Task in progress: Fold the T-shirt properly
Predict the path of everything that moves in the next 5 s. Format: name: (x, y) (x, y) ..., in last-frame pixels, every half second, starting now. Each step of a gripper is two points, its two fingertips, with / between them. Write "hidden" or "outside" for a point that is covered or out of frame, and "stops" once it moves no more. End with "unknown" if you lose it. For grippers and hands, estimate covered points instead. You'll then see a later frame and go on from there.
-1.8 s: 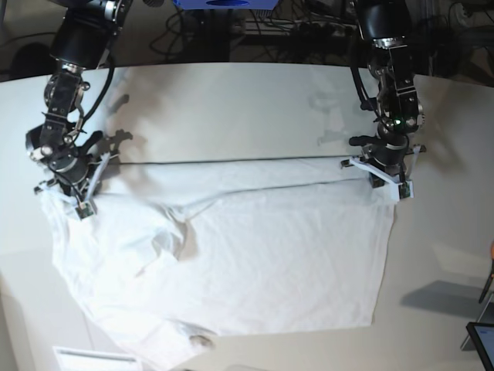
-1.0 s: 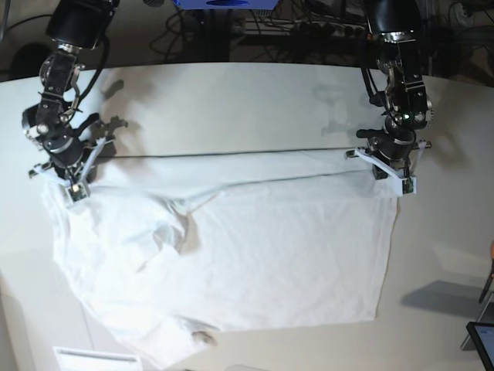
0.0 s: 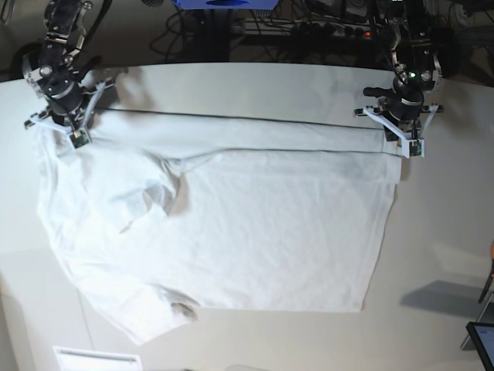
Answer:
white T-shirt: (214, 216) (214, 216) (214, 214) (210, 205) (207, 196) (204, 187) (204, 185) (206, 182) stops
robot's left gripper: (385, 133)/(385, 133) (395, 165)/(395, 165) (388, 149)/(388, 149) (396, 120)/(396, 120) (397, 102)/(396, 102) (394, 124)/(394, 124) (384, 124)/(384, 124) (386, 107)/(386, 107) (390, 113)/(390, 113) (398, 147)/(398, 147) (425, 191)/(421, 191)
robot's right gripper: (88, 124)/(87, 125) (88, 125)/(87, 125) (88, 124)/(87, 125) (82, 111)/(81, 112) (76, 103)/(75, 104) (72, 102)/(71, 103) (72, 103)/(70, 104) (72, 103)/(70, 104) (69, 108)/(68, 108) (65, 164)/(63, 164) (57, 250)/(45, 253)

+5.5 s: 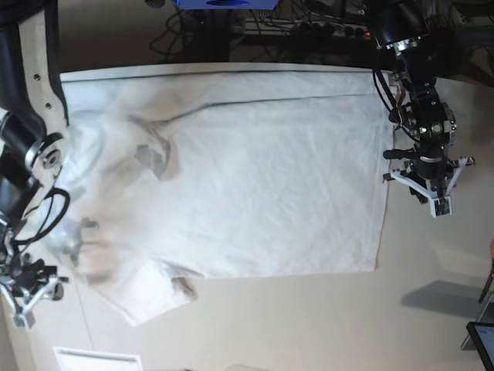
robot's left gripper: (428, 193)/(420, 195) (426, 188)/(418, 189) (428, 182)/(419, 183) (429, 194)/(421, 196) (420, 235)/(392, 249) (405, 245)/(380, 260) (375, 260)/(347, 270) (361, 261)/(355, 263) (363, 260)/(361, 261) (364, 251)/(361, 252) (378, 239)/(375, 239)
robot's right gripper: (64, 294)/(52, 293) (76, 279)/(51, 270) (82, 261)/(58, 253) (91, 260)/(75, 256) (86, 256)/(82, 255) (86, 256)/(82, 255) (86, 256)/(82, 255) (86, 256)/(82, 255) (87, 265)/(83, 264) (82, 276)/(78, 275) (76, 278)/(72, 277)

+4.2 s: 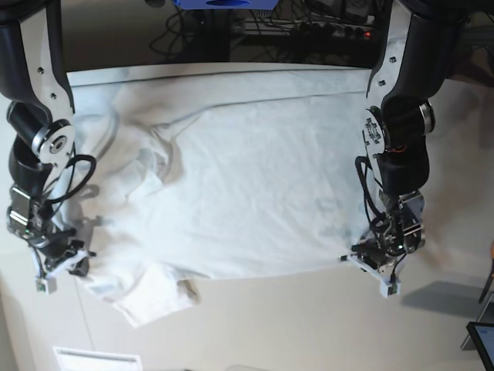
white T-shirt: (207, 180) (205, 179) (202, 177) (198, 172) (194, 167) (190, 162) stops
robot's left gripper: (361, 259)/(359, 260) (367, 251)/(365, 251) (383, 236)/(381, 235) (385, 210)/(382, 209) (377, 193)/(374, 192) (372, 175)/(369, 175) (364, 165)/(362, 164) stops
robot's right gripper: (87, 274)/(82, 273) (81, 277)/(77, 277) (74, 277)/(69, 276) (62, 268)/(58, 267) (69, 247)/(65, 247) (63, 251)/(59, 250) (65, 239)/(57, 238) (33, 261)/(13, 256) (122, 285)/(101, 293) (164, 267)/(143, 277) (156, 296)/(135, 304)

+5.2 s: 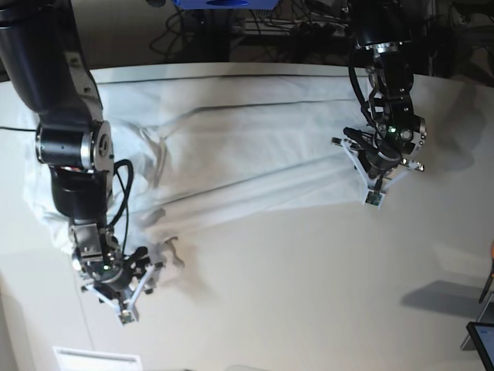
white T-shirt: (188, 160) (188, 160) (188, 160) (188, 160) (189, 159) (189, 159) (190, 155) (192, 150) (194, 148) stops
robot's left gripper: (365, 165)/(362, 165) (365, 165)/(362, 165) (365, 165)/(362, 165) (365, 166)/(363, 165) (365, 167)/(363, 166) (365, 168)/(363, 167) (365, 168)/(363, 168) (358, 175)/(355, 174) (355, 181)/(353, 180) stops
robot's right gripper: (150, 289)/(129, 295) (143, 287)/(122, 289) (155, 283)/(133, 286) (157, 275)/(136, 278) (153, 275)/(151, 275) (130, 277)/(128, 277) (106, 265)/(104, 266) (85, 234)/(83, 234) (75, 201)/(72, 202) (95, 173)/(93, 174) (99, 157)/(97, 157)

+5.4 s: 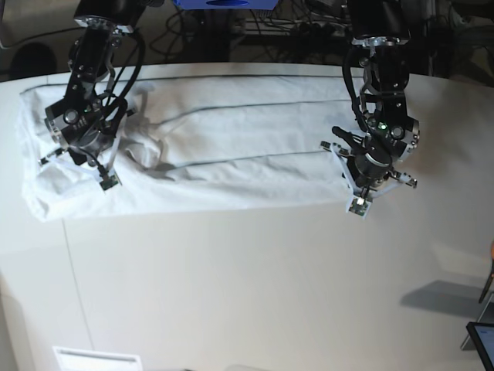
white T-shirt: (196, 145) (197, 145) (197, 144) (198, 143) (198, 143) (198, 143) (198, 143) (198, 143) (200, 161) (199, 177) (197, 179)
robot's left gripper: (354, 180)/(352, 179) (345, 169)/(343, 168) (359, 167)/(357, 166) (362, 153)/(356, 149) (359, 159)/(342, 146) (357, 178)/(338, 168) (337, 177)/(337, 176) (316, 143)/(316, 143) (321, 154)/(321, 154) (323, 184)/(323, 184) (326, 182)/(326, 182)
robot's right gripper: (99, 149)/(97, 150) (113, 145)/(111, 146) (112, 145)/(110, 146) (113, 141)/(109, 143) (123, 122)/(103, 132) (110, 122)/(91, 129) (68, 114)/(49, 118) (68, 150)/(64, 151) (76, 159)/(72, 160) (76, 174)/(73, 174) (74, 170)/(71, 170)

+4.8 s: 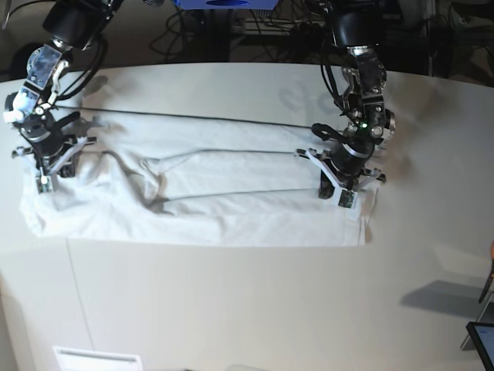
white T-shirt: (197, 179) (197, 178) (198, 178) (198, 178) (198, 178) (198, 178) (196, 177) (197, 178) (180, 177) (162, 176) (152, 175)
robot's left gripper: (322, 188)/(322, 188) (360, 198)/(359, 198) (426, 190)/(396, 196) (403, 170)/(376, 175) (368, 188)/(341, 189) (364, 191)/(347, 195) (350, 188)/(348, 188) (358, 191)/(356, 192) (299, 209)/(296, 209) (235, 192)/(232, 191) (211, 179)/(208, 178)

